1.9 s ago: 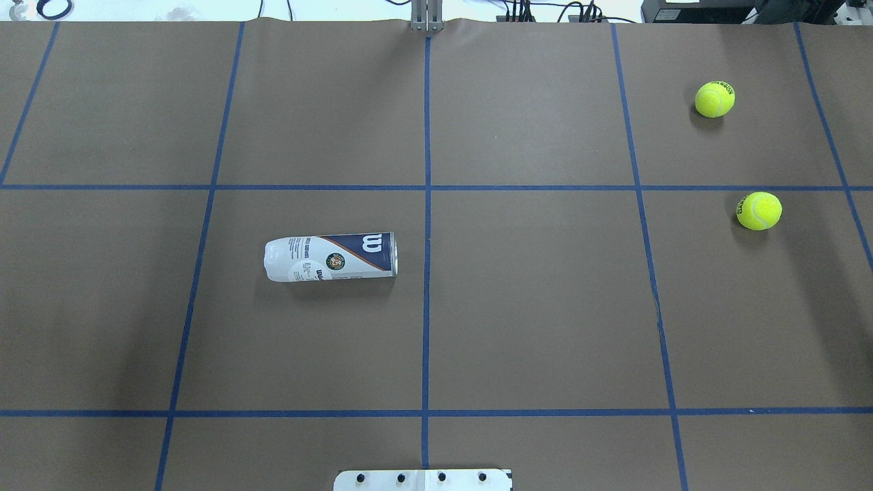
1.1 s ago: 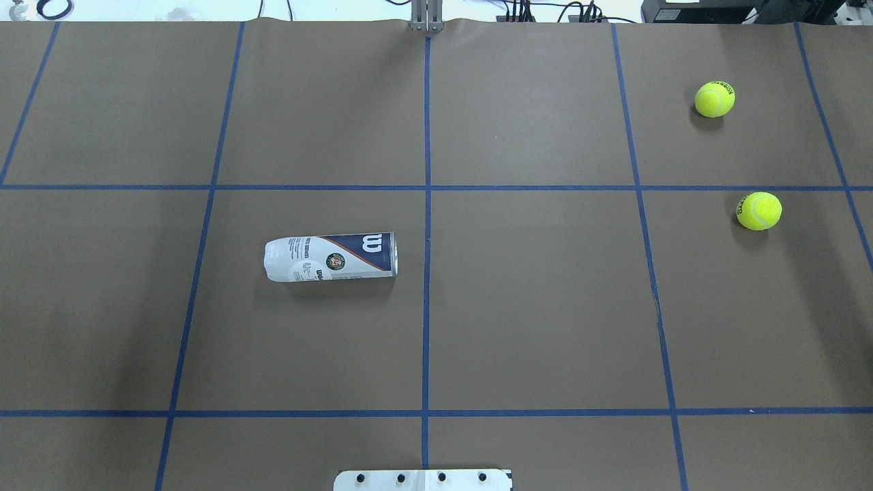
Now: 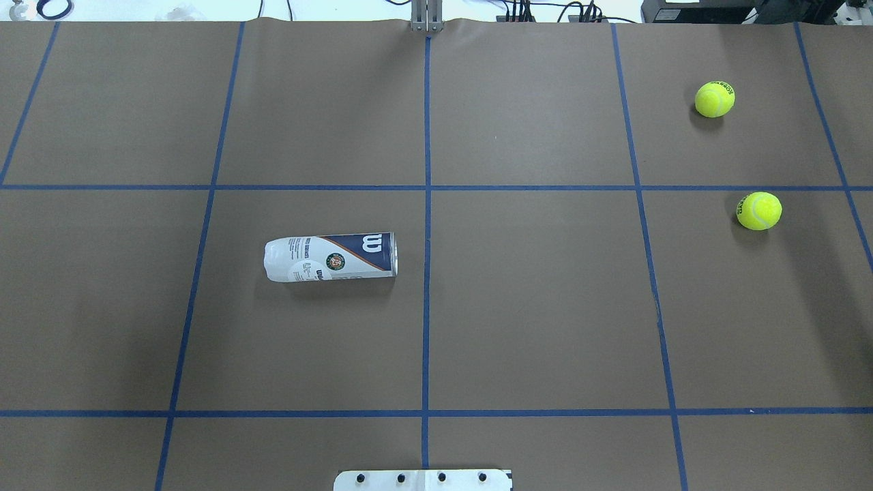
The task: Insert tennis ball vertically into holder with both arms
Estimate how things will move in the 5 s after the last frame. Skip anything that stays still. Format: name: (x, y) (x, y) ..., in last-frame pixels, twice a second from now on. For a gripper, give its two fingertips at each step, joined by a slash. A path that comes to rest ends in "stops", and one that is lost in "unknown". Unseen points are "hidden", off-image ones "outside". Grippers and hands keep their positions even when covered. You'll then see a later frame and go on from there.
white and blue tennis ball can: (331, 258) (331, 258) (331, 258) (331, 258) (331, 258) (331, 258) (331, 258) (331, 258) (331, 258) (331, 257) (342, 235)
robot's left gripper: outside outside/(9, 161) (109, 111)/(148, 146) (280, 149)/(305, 198) (370, 185)/(384, 238) (379, 210)/(390, 260) (389, 212)/(398, 262) (393, 221)/(400, 270) (391, 230)/(397, 279) (390, 232)/(396, 279) (395, 212)/(401, 253)

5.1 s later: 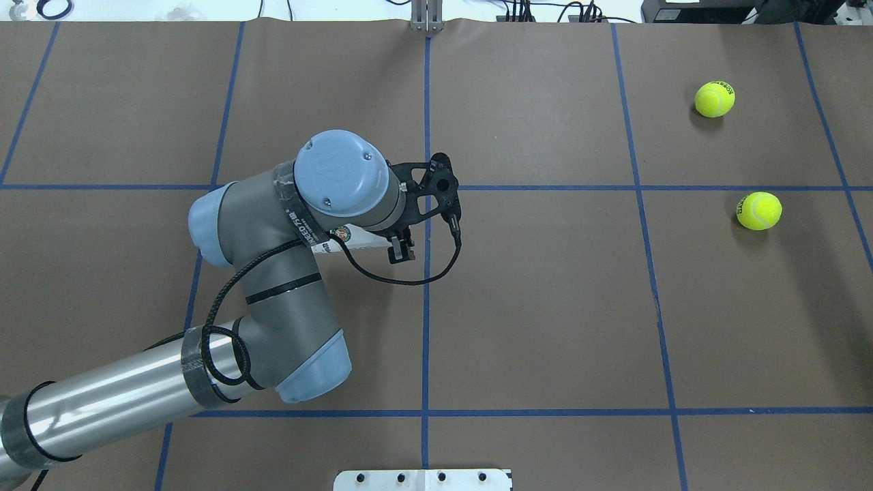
white and blue tennis ball can: (345, 229) (424, 191) (425, 173) (417, 158) (414, 154) (415, 165) (412, 171) stops
robot's left gripper: (399, 201)/(408, 243) (451, 132)/(483, 169) (442, 81)/(482, 107) (395, 93)/(432, 114) (395, 109)/(430, 130) (399, 119)/(434, 141) (398, 126)/(432, 149) (394, 120)/(438, 152) (397, 85)/(446, 118) (315, 71)/(370, 101) (256, 146)/(309, 164)

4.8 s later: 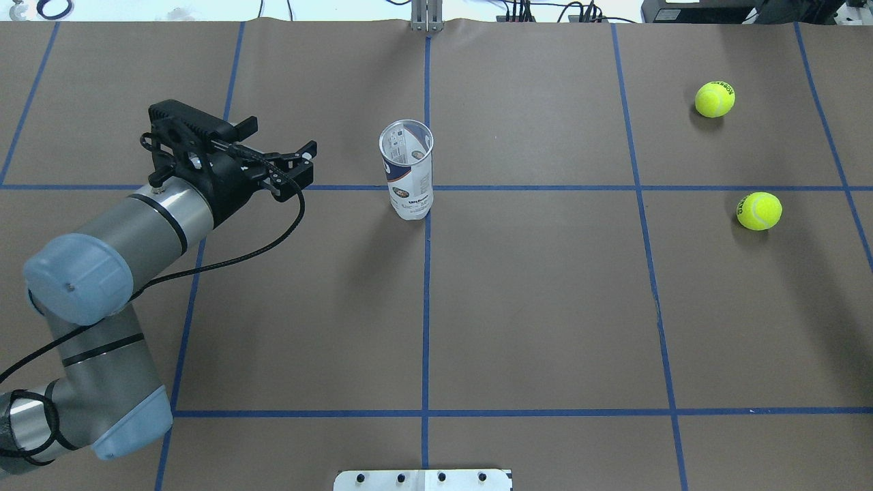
yellow tennis ball: (758, 210) (758, 210) (758, 210) (758, 210) (759, 209) (761, 201) (764, 193) (761, 165) (733, 111) (694, 83) (657, 74)
robot's left gripper: (260, 122)/(314, 144) (273, 185)/(326, 199) (287, 195)/(339, 208) (284, 196)/(336, 210) (283, 195)/(335, 210) (283, 195)/(336, 210) (285, 195)/(337, 210) (291, 205)/(343, 220) (341, 225)/(392, 241) (373, 225)/(423, 242) (380, 206)/(430, 222)
robot's right gripper: outside outside (816, 176)/(869, 177) (760, 198)/(807, 193) (743, 210)/(790, 201) (738, 212)/(782, 203) (737, 210)/(767, 203) (748, 164)/(777, 164) (715, 96)/(745, 105) (672, 68)/(703, 82) (628, 54)/(661, 72)

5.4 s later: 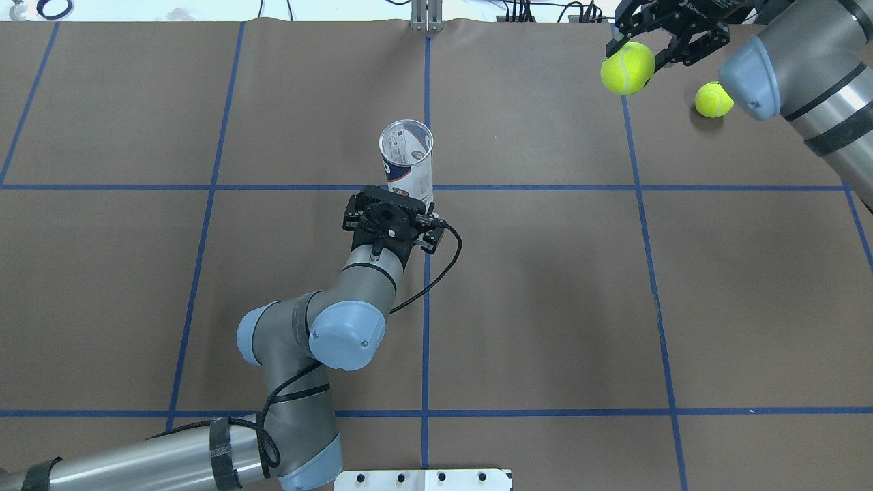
yellow tennis ball: (628, 68) (624, 67) (617, 64) (605, 57) (586, 55) (565, 56) (521, 68) (469, 84) (417, 101) (420, 94) (417, 104)
robot's left gripper: (379, 191)/(429, 206) (378, 182)/(427, 196) (381, 182)/(430, 196) (387, 183)/(435, 196) (385, 181)/(433, 195) (390, 179)/(438, 192) (392, 176)/(438, 189) (397, 171)/(437, 182) (404, 169)/(439, 179) stops
robot's right gripper: (611, 56)/(645, 74) (607, 55)/(641, 73) (599, 51)/(633, 69) (589, 44)/(623, 63) (563, 43)/(599, 63) (545, 42)/(581, 64) (515, 41)/(553, 64) (445, 55)/(486, 79) (400, 84)/(442, 105) (403, 78)/(444, 98) (401, 89)/(440, 108)

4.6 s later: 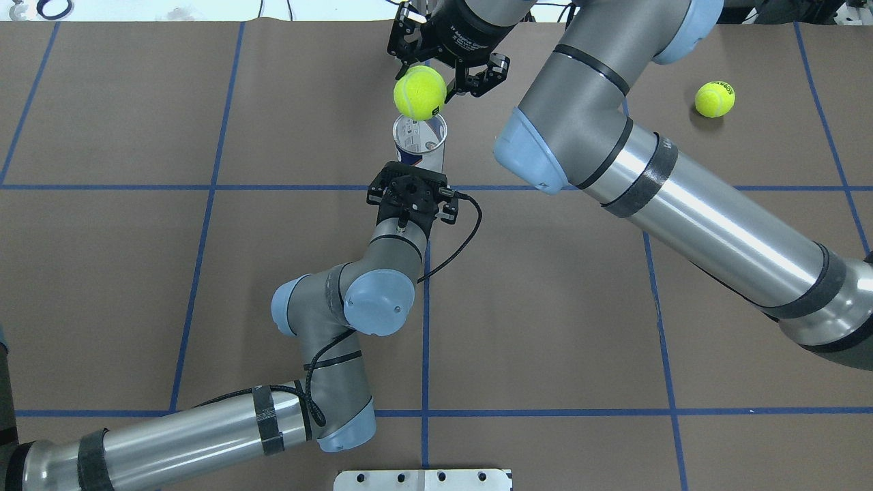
white and blue tennis ball can: (420, 164) (421, 164) (421, 162) (420, 160) (419, 157) (419, 153) (419, 149) (419, 141) stops
yellow tennis ball: (420, 93) (416, 105) (416, 110) (420, 124) (419, 146) (419, 154) (419, 156) (419, 160) stops
yellow tennis ball: (715, 98) (715, 98) (715, 98) (715, 98) (715, 98) (715, 98) (715, 98) (715, 98) (715, 98) (715, 98) (688, 73)
robot's left gripper: (405, 168)/(441, 178) (407, 168)/(442, 177) (406, 166)/(442, 176) (405, 164)/(441, 174) (405, 164)/(441, 173) (403, 160)/(440, 170) (403, 157)/(442, 167) (402, 148)/(441, 158) stops
robot's right gripper: (404, 78)/(444, 98) (400, 91)/(440, 109) (400, 95)/(439, 113) (402, 92)/(445, 111) (411, 74)/(468, 99) (563, 43)/(616, 51) (704, 67)/(752, 56) (721, 91)/(766, 78) (709, 101)/(753, 87) (703, 109)/(746, 94) (701, 110)/(736, 97)

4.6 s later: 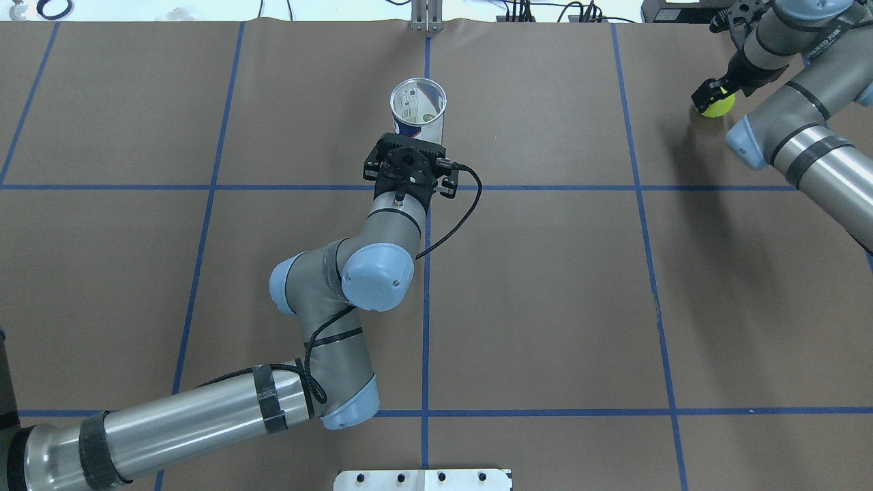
white and blue tennis ball can: (417, 135) (418, 136) (419, 136) (419, 139) (420, 142) (420, 145) (420, 147) (419, 149) stops
yellow tennis ball: (715, 98) (684, 69) (652, 40) (579, 22) (483, 52) (416, 76) (416, 90) (416, 104) (417, 116) (417, 117) (417, 144)
robot's right gripper: (703, 110)/(745, 95) (701, 108)/(732, 97) (669, 68)/(700, 62) (547, 15)/(582, 26) (414, 43)/(456, 60) (395, 76)/(436, 91) (403, 87)/(445, 102) (397, 103)/(439, 117) (394, 115)/(435, 128) (395, 116)/(437, 128) (388, 106)/(447, 124)

